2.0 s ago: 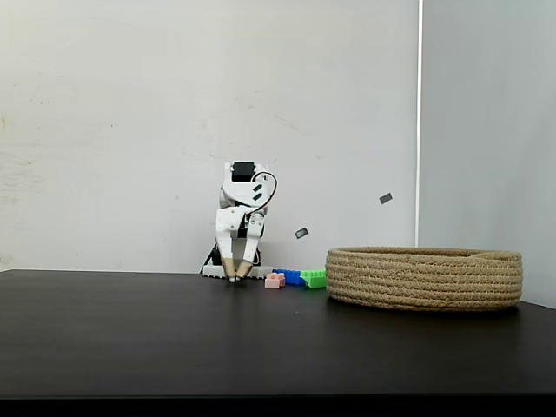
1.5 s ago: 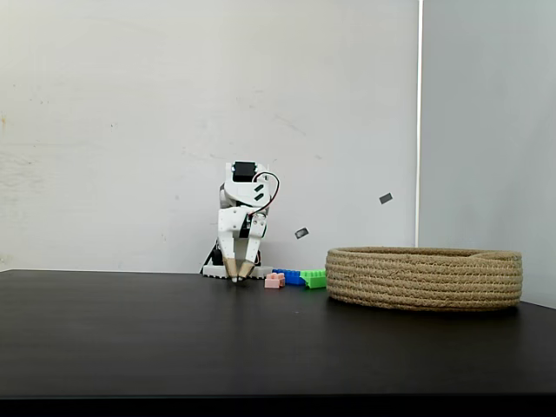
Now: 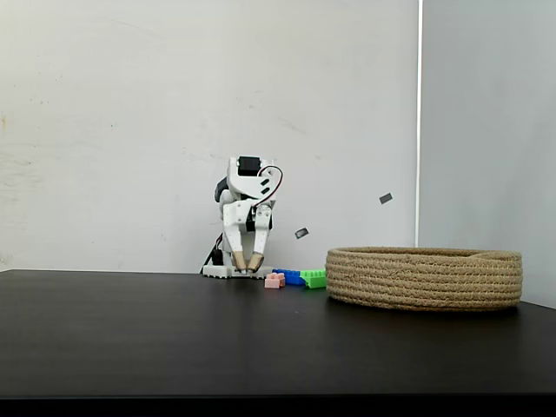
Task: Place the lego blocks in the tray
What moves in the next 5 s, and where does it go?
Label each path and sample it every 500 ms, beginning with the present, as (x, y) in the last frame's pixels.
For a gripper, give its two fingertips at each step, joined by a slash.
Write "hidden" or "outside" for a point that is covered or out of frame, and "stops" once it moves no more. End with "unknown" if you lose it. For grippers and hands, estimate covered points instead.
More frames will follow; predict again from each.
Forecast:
green lego block: (314, 279) (314, 279) (314, 279) (314, 279) (314, 279) (313, 279) (311, 257) (341, 218) hidden hidden hidden
gripper: (247, 272)/(249, 272) (263, 254)/(292, 248) (288, 260)/(319, 256) (299, 271)/(326, 270) (304, 278)/(336, 278) (306, 288)/(325, 288) (301, 282)/(310, 283) (331, 213)/(343, 209) (375, 233)/(396, 226) (324, 225)/(382, 212) (256, 245)/(302, 242)

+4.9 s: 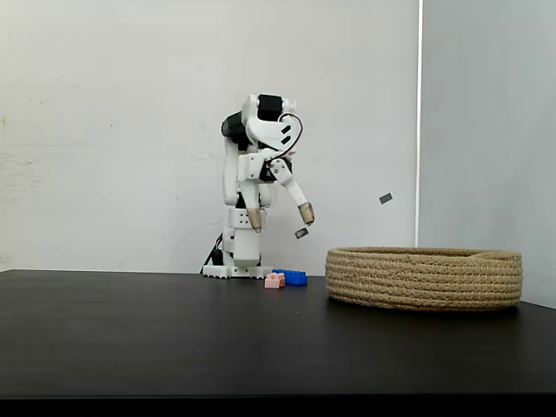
pink lego block: (275, 281) (275, 281) (270, 281) (268, 281) (300, 223) (366, 224) hidden hidden hidden hidden hidden
gripper: (261, 237)/(308, 232) (252, 273)/(294, 272) (259, 289)/(296, 289) (263, 295)/(273, 294) (301, 228)/(312, 226) (360, 239)/(372, 236) (358, 242)/(415, 232) (311, 235)/(352, 235) (292, 257)/(329, 258) (285, 274)/(322, 274) (278, 284)/(313, 284)

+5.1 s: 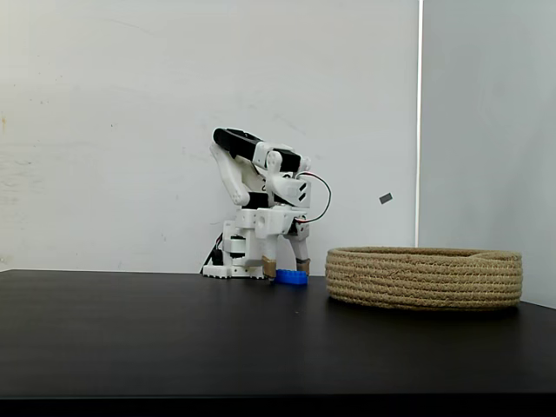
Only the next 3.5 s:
blue lego block: (289, 277) (287, 277) (286, 277) (320, 237) (371, 230) (398, 256) hidden hidden
gripper: (278, 285)/(312, 286) (286, 290)/(303, 290) (288, 288)/(298, 288) (322, 232)/(333, 231) (370, 226)/(382, 222) (371, 225)/(426, 207) (263, 209)/(263, 209) (249, 267)/(249, 267)

